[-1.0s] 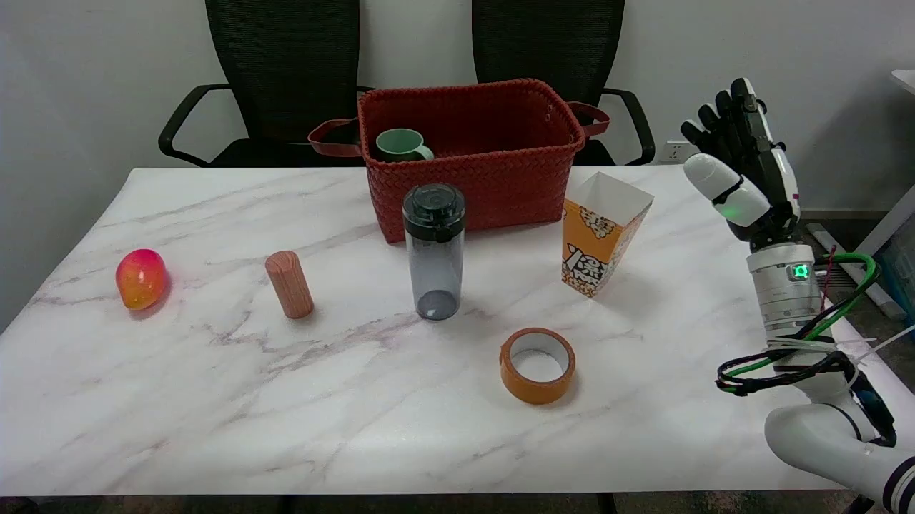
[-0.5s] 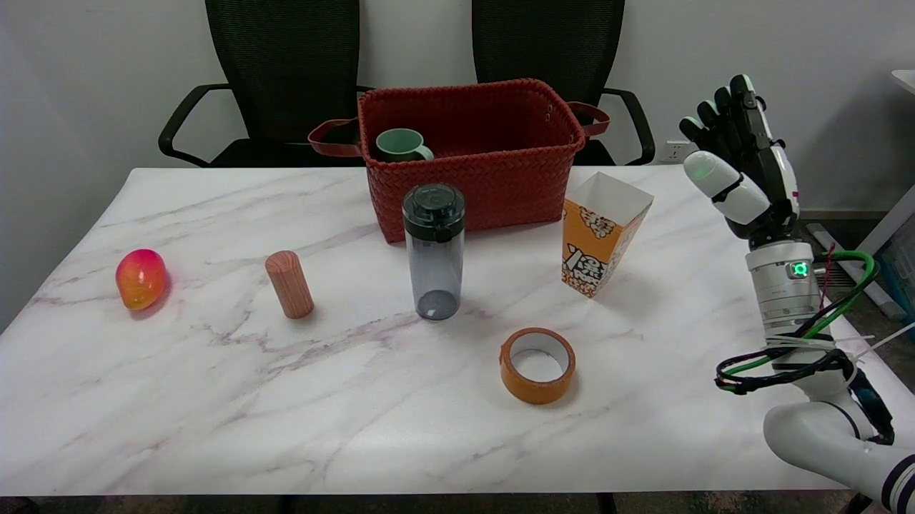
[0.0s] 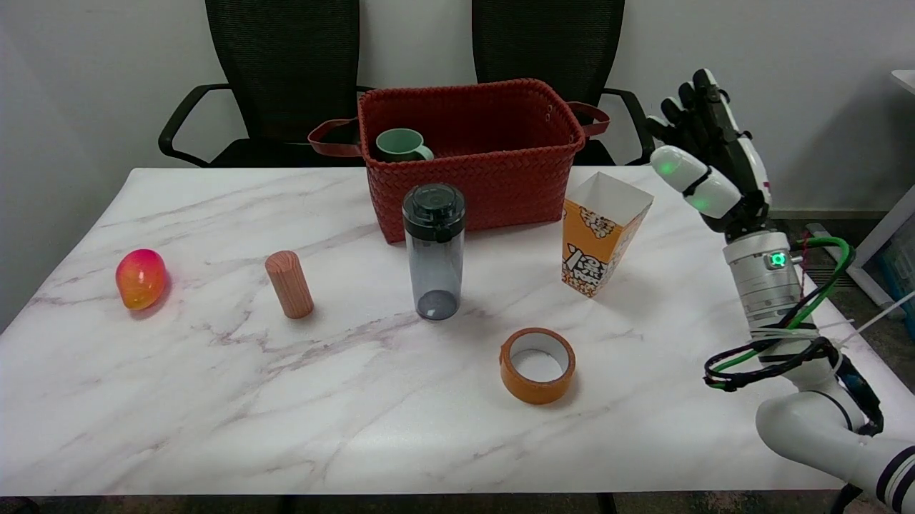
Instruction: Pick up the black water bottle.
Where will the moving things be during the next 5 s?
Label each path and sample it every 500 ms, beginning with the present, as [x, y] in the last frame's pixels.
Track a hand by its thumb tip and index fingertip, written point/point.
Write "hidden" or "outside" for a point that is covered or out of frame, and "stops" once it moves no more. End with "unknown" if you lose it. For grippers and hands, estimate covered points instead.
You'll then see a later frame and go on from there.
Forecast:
robot hand: [658, 157]/[702, 73] [588, 154]/[626, 69] [516, 162]/[553, 67] [474, 182]/[508, 87] [437, 204]/[467, 110] [430, 227]/[459, 130] [429, 246]/[455, 151] [430, 254]/[458, 167] [427, 258]/[459, 178] [419, 261]/[450, 186] [410, 263]/[442, 188]

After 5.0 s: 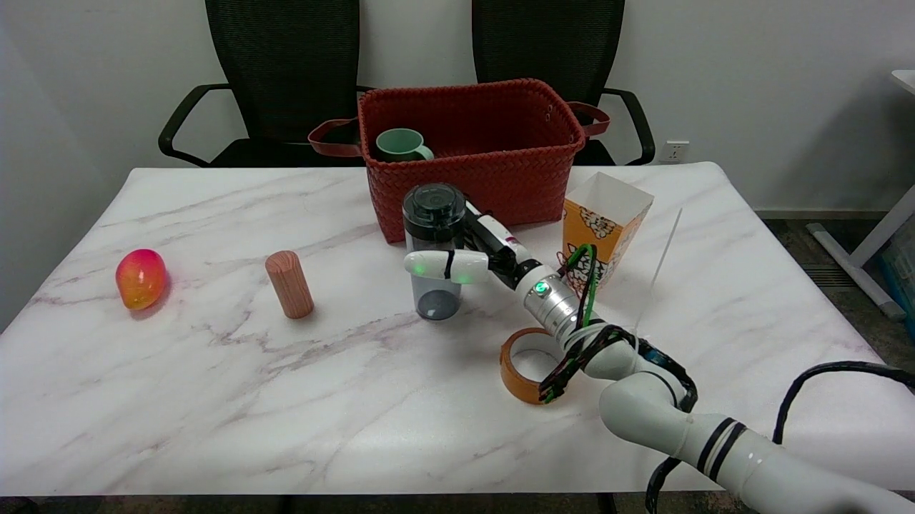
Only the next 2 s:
robot hand: [410, 263]/[442, 188] [404, 267]/[435, 193] [402, 267]/[429, 197] [400, 267]/[415, 210] [409, 251]/[407, 223]

